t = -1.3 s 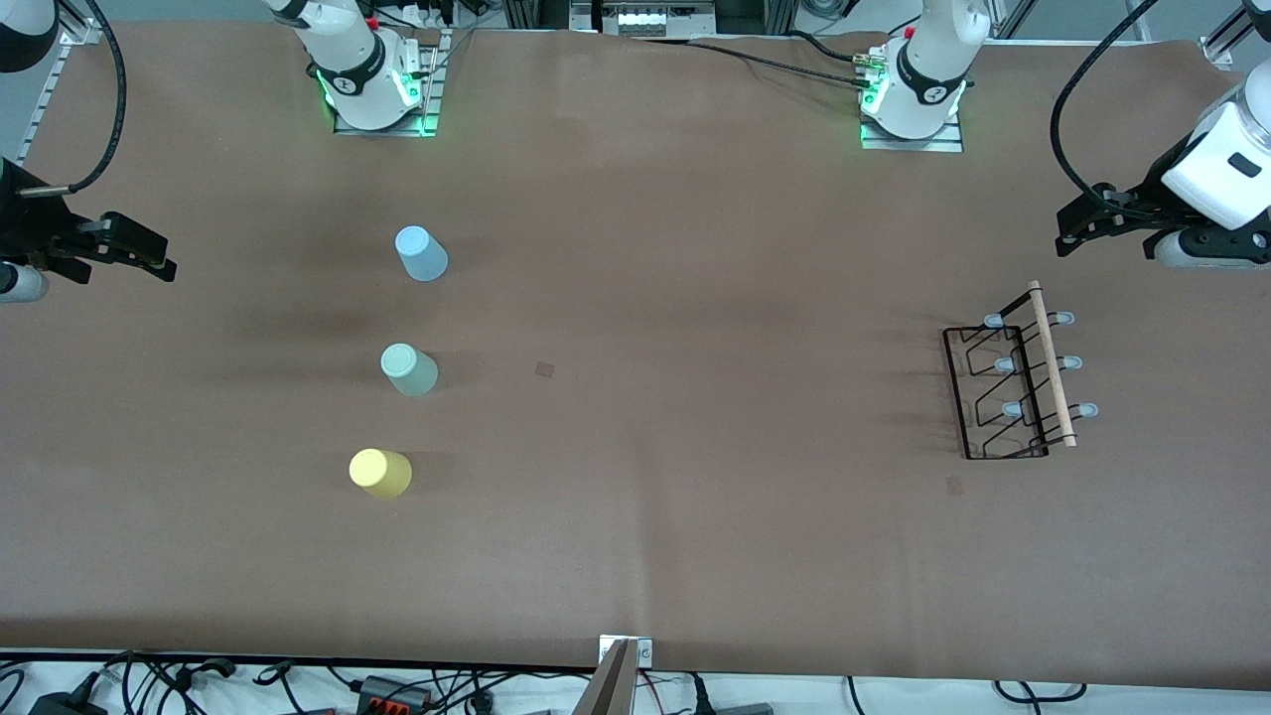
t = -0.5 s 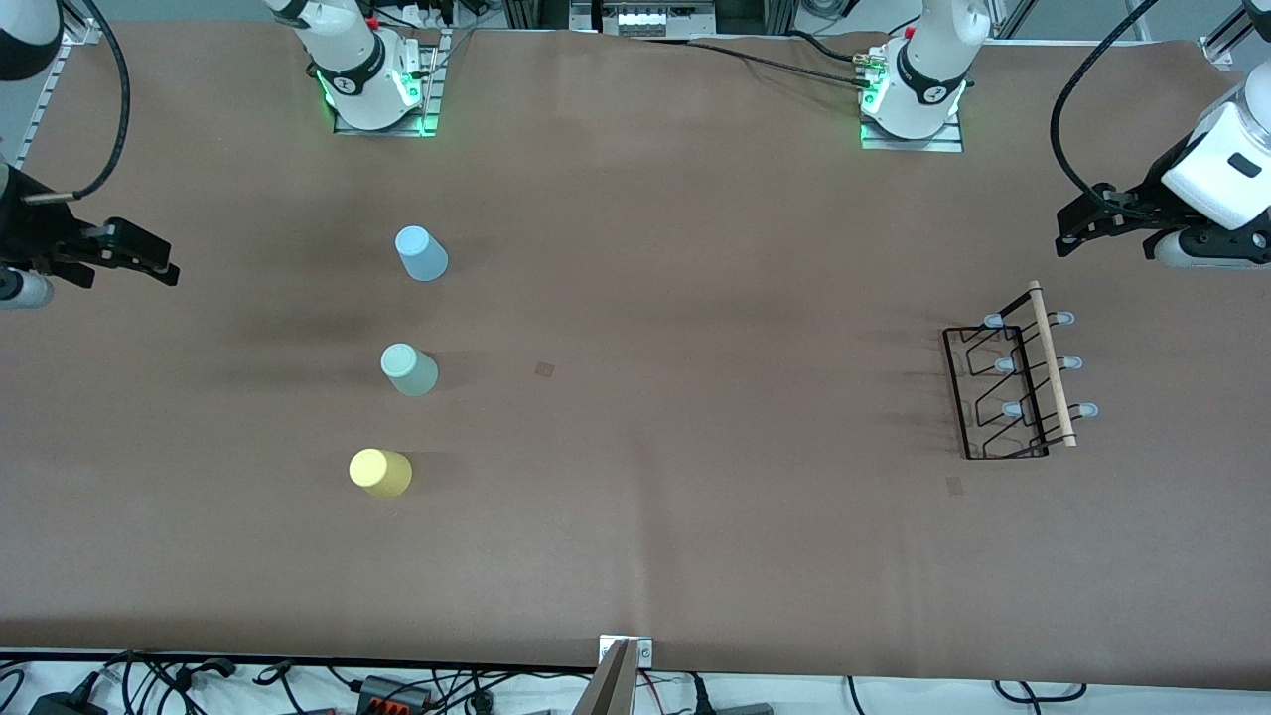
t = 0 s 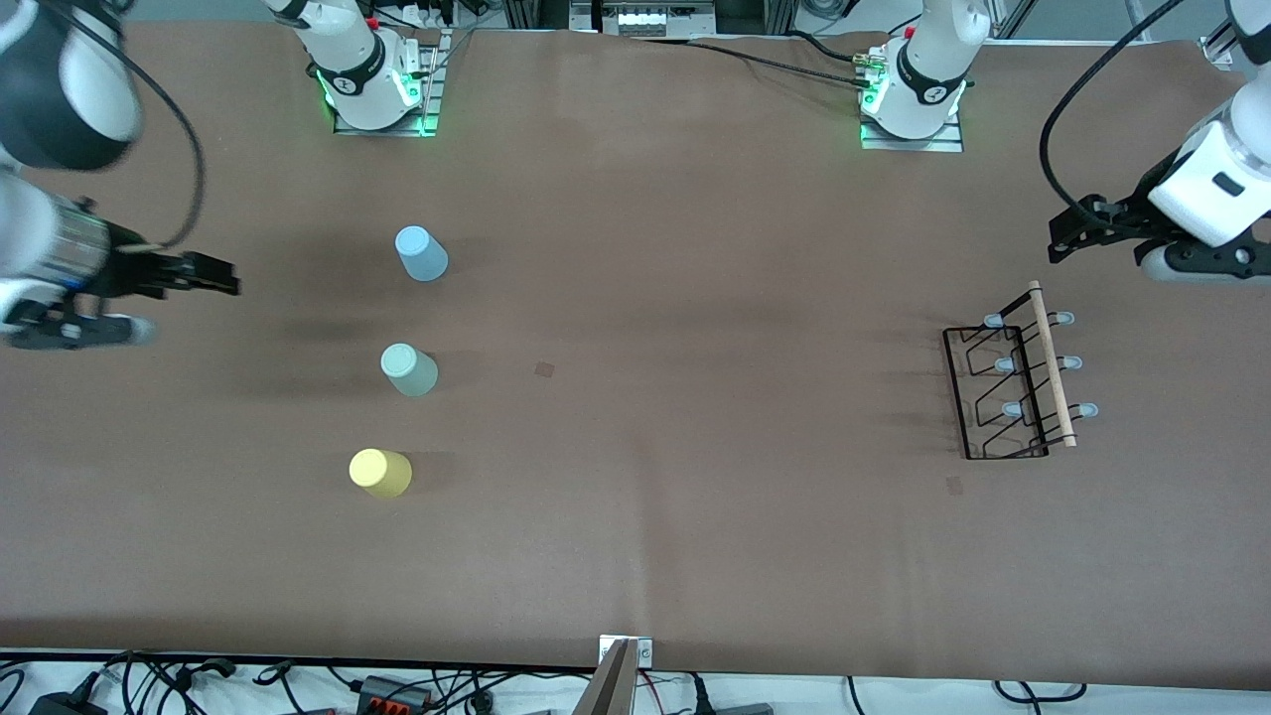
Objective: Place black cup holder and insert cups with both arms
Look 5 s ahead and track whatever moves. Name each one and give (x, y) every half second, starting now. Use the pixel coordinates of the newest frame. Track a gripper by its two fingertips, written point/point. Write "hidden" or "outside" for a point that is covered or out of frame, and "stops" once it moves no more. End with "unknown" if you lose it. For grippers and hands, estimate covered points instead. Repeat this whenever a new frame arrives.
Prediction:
black wire cup holder with wooden handle: (1015, 375) (1015, 375) (1015, 375) (1015, 375) (1015, 375) (1015, 375) (1017, 375) (1024, 374) (1029, 364) (914, 343) (832, 341)
pale green cup: (409, 369) (409, 369) (409, 369) (409, 369) (409, 369) (407, 373) (398, 368) (383, 348) (354, 292) stops
robot's left gripper: (1053, 257)/(1133, 259) (1049, 283)/(1124, 283) (1092, 376)/(1167, 376) (1086, 381)/(1156, 382) (1046, 391)/(1110, 392) (1031, 367)/(1083, 368) (1031, 362)/(1060, 363) (1047, 362)/(1057, 362) (1065, 351)/(1076, 351) (970, 332)/(981, 334) (783, 299)/(794, 300)
robot's right gripper: (168, 294)/(236, 290) (277, 353)/(336, 347) (357, 358)/(410, 356) (367, 361)/(419, 359) (374, 361)/(425, 358) (380, 364)/(421, 361) (381, 369)/(417, 366) (355, 336)/(395, 331) (323, 278)/(366, 273) stops

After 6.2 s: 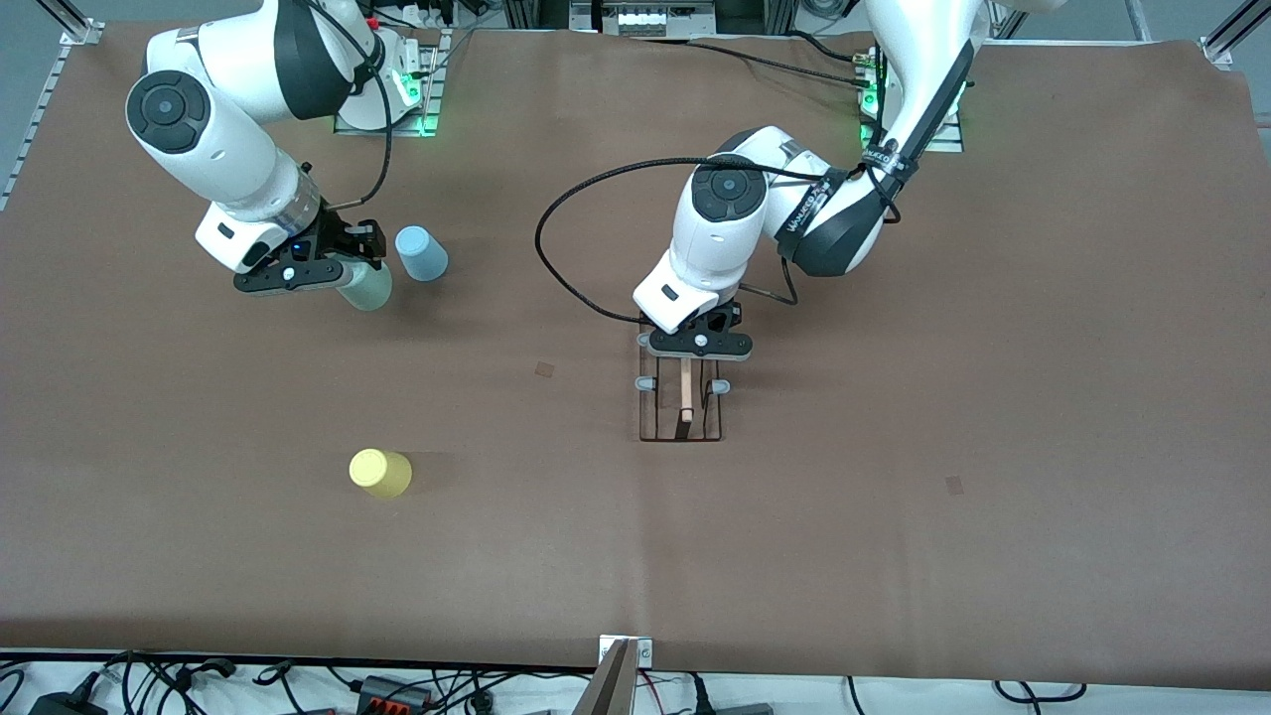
pale green cup: (363, 284) (366, 284) (411, 279) (499, 273) (576, 276) (650, 279) (653, 287) (644, 305) stops
robot's left gripper: (678, 336)/(688, 337) (678, 338)/(690, 338) (692, 347)/(743, 348) (818, 358)/(890, 362) (952, 366)/(1029, 377) (973, 336)/(1047, 348) (992, 343)/(1068, 354) (1001, 344)/(1078, 354) stops
robot's right gripper: (332, 271)/(374, 265) (334, 271)/(376, 267) (363, 264)/(405, 265) (503, 251)/(544, 260) (611, 256)/(650, 268) (632, 258)/(671, 268) (636, 268)/(674, 278) (623, 272)/(677, 286) (464, 340)/(526, 347) (323, 420)/(384, 410) (330, 455)/(388, 444)

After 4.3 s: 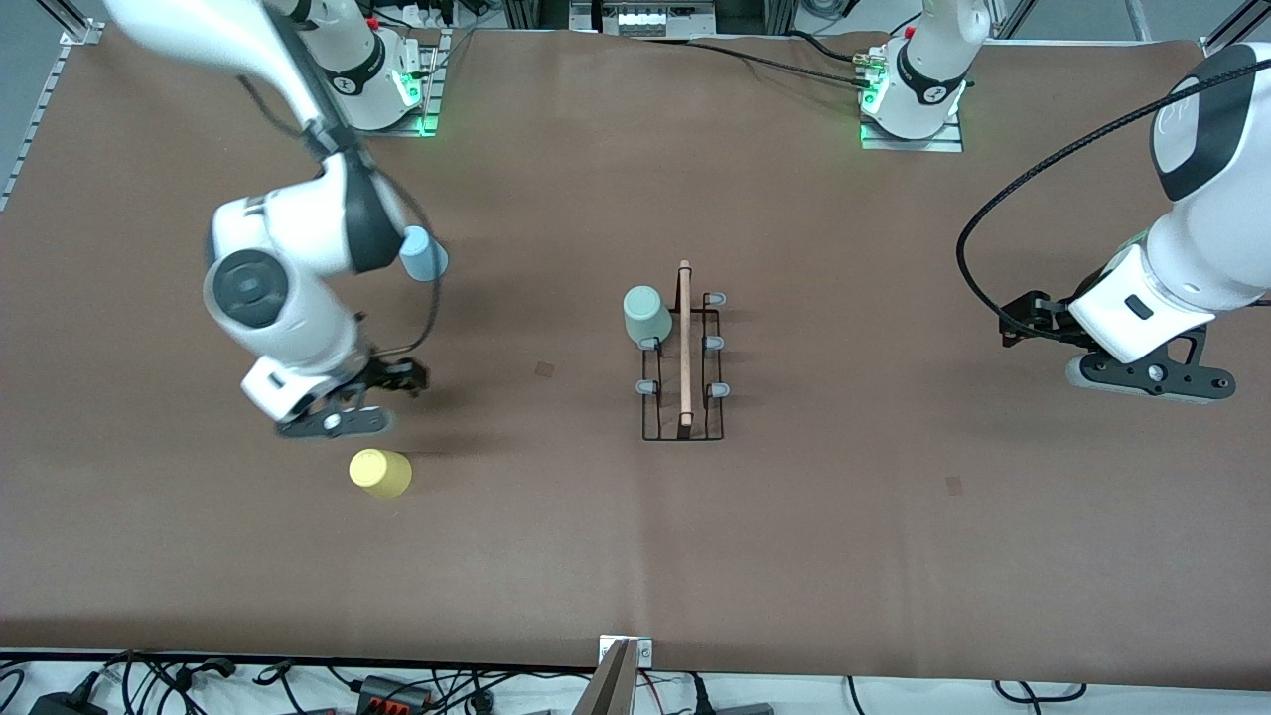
yellow cup: (379, 473) (379, 473) (379, 473) (379, 473) (435, 443) (509, 402) (584, 361) (614, 363) (630, 377) (646, 392) (647, 391)
robot's right gripper: (351, 396)/(413, 392) (330, 448)/(388, 436) (329, 467)/(386, 456) (334, 476)/(391, 465) (348, 479)/(387, 472) (390, 445)/(432, 438) (555, 351)/(600, 351) (598, 359)/(642, 357) (619, 370)/(661, 367) (608, 370)/(669, 367) (417, 389)/(486, 395)

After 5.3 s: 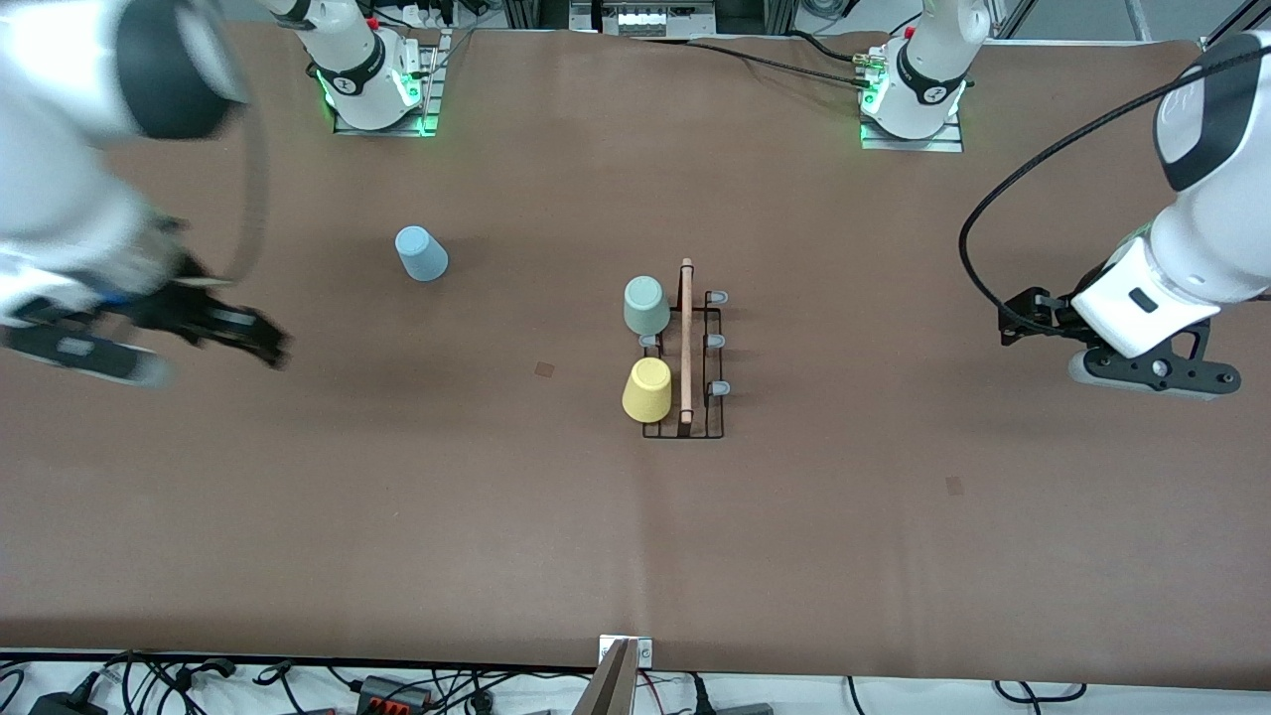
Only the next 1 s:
robot's left gripper: (1006, 338)/(1085, 348) (1006, 307)/(1085, 315) (1010, 297)/(1089, 308)
robot's right gripper: (208, 343)/(279, 363) (54, 264)/(126, 284) (43, 268)/(120, 279)

